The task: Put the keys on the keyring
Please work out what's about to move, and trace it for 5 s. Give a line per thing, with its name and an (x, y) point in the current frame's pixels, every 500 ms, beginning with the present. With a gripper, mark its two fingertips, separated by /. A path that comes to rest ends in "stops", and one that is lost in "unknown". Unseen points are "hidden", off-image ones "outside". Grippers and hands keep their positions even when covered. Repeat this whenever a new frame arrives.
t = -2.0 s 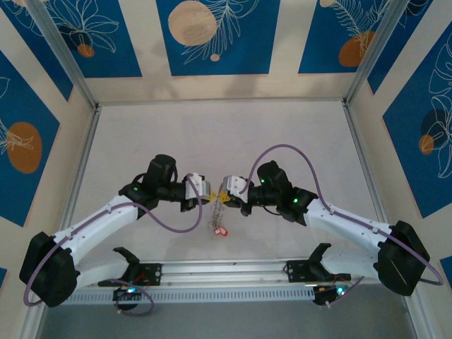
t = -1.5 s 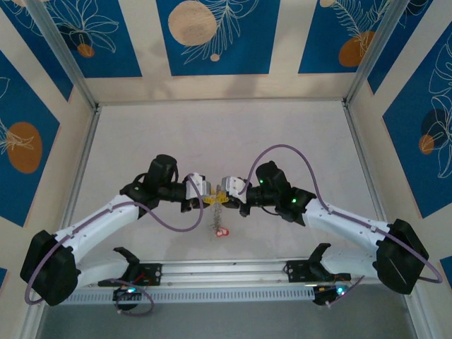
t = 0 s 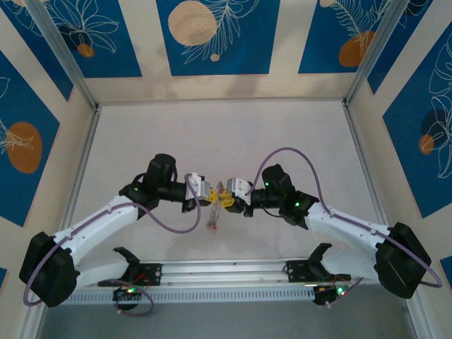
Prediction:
key with red tag: (214, 229) (223, 232) (227, 234) (222, 234) (215, 232) (221, 233) (230, 232) (230, 238) (228, 237) (223, 231) (228, 228)
key with red tag: (211, 228) (221, 231) (220, 229) (218, 229) (216, 230) (217, 228) (228, 230) (227, 237) (226, 237) (223, 228) (223, 229)
robot's right gripper: (220, 203)/(221, 198) (220, 199)/(220, 198) (223, 199)/(223, 198) (222, 199)/(222, 198) (222, 199)/(222, 199) (222, 199)/(222, 198) (223, 200)/(224, 194) (225, 199)/(225, 196) (223, 199)/(223, 198) (227, 195)/(227, 195) (226, 199)/(228, 190)

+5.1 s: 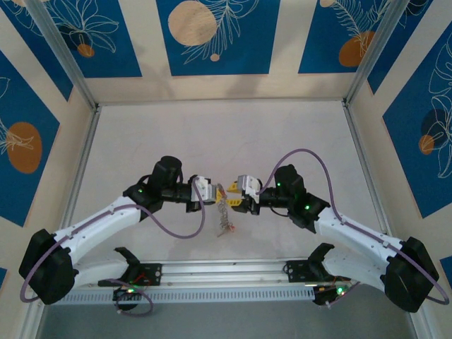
key with red tag: (231, 228) (230, 229) (217, 232) (223, 231) (230, 231) (234, 230) (232, 228) (231, 225) (231, 226) (228, 227) (221, 230)
key with red tag: (225, 230) (223, 232) (215, 229) (221, 229) (226, 228) (229, 228) (227, 230) (225, 228) (225, 228) (221, 228) (214, 227)

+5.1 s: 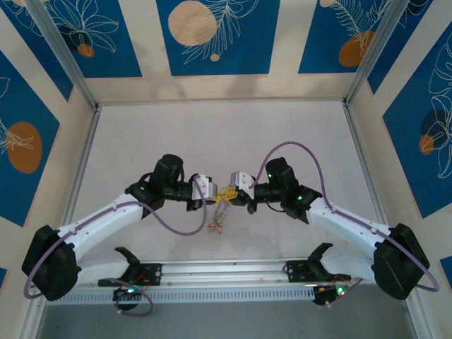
key with red tag: (220, 230) (218, 227) (216, 229) (220, 231) (227, 232) (225, 233) (220, 231) (227, 225) (226, 230) (230, 230) (230, 231)
key with red tag: (213, 227) (211, 224) (209, 222) (212, 224) (221, 229) (223, 231) (219, 229) (223, 224) (222, 228) stops
key with red tag: (224, 196) (225, 195) (226, 196) (228, 197) (228, 195) (229, 195) (230, 195) (233, 191) (230, 194) stops
robot's right gripper: (224, 196)/(224, 195) (226, 197)/(226, 196) (226, 196)/(226, 195) (229, 199)/(230, 194) (231, 202)/(232, 196) (232, 204)/(234, 192) (230, 200)/(230, 199) (230, 200)/(230, 199) (235, 199)/(236, 190) (229, 202)/(230, 195) (228, 202)/(229, 194)

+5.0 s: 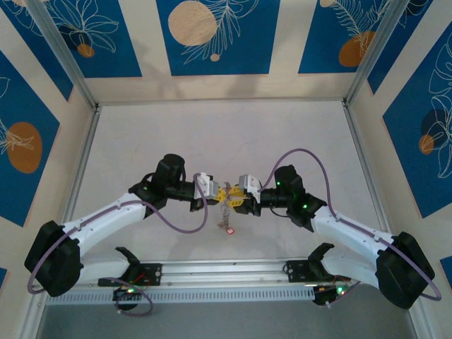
key with red tag: (230, 231) (223, 232) (227, 232) (227, 231) (229, 230) (233, 229) (232, 229) (221, 228) (221, 230) (224, 231) (226, 232)
robot's right gripper: (228, 202)/(229, 194) (228, 198)/(228, 197) (228, 198)/(228, 198) (229, 198)/(229, 197) (230, 196)/(230, 193) (231, 196)/(232, 192) (230, 197)/(231, 193) (229, 197)/(230, 193) (228, 196)/(228, 195) (231, 190)/(231, 189) (230, 196)/(231, 189)

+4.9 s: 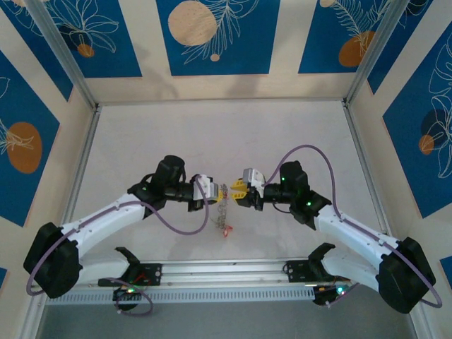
key with red tag: (226, 232) (227, 230) (227, 228) (227, 226) (223, 228) (220, 229) (215, 230) (214, 230) (216, 229) (218, 229) (221, 229)
key with red tag: (227, 228) (229, 227) (230, 225) (230, 224) (225, 225) (219, 226) (216, 227) (215, 227) (216, 226) stops
robot's right gripper: (230, 195)/(231, 188) (229, 198)/(229, 191) (228, 197)/(228, 195) (230, 195)/(230, 195) (231, 195)/(231, 195) (232, 197)/(233, 193) (230, 202)/(231, 192) (227, 198)/(227, 196) (226, 197)/(226, 197) (227, 200)/(227, 199) (230, 200)/(231, 193)

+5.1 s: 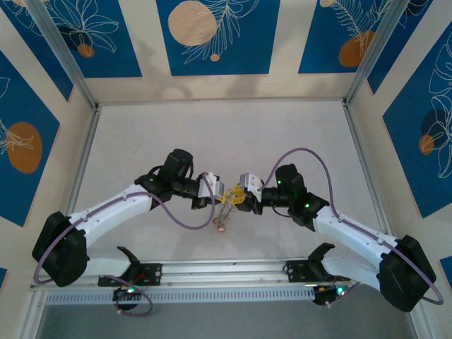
key with red tag: (221, 229) (220, 230) (225, 230) (217, 227) (227, 227) (234, 225) (232, 230) (223, 228) (224, 230) (232, 230) (239, 227)
key with red tag: (216, 222) (215, 223) (217, 223) (214, 220) (221, 225) (225, 226) (226, 230) (222, 225) (220, 227) (228, 228) (236, 227)

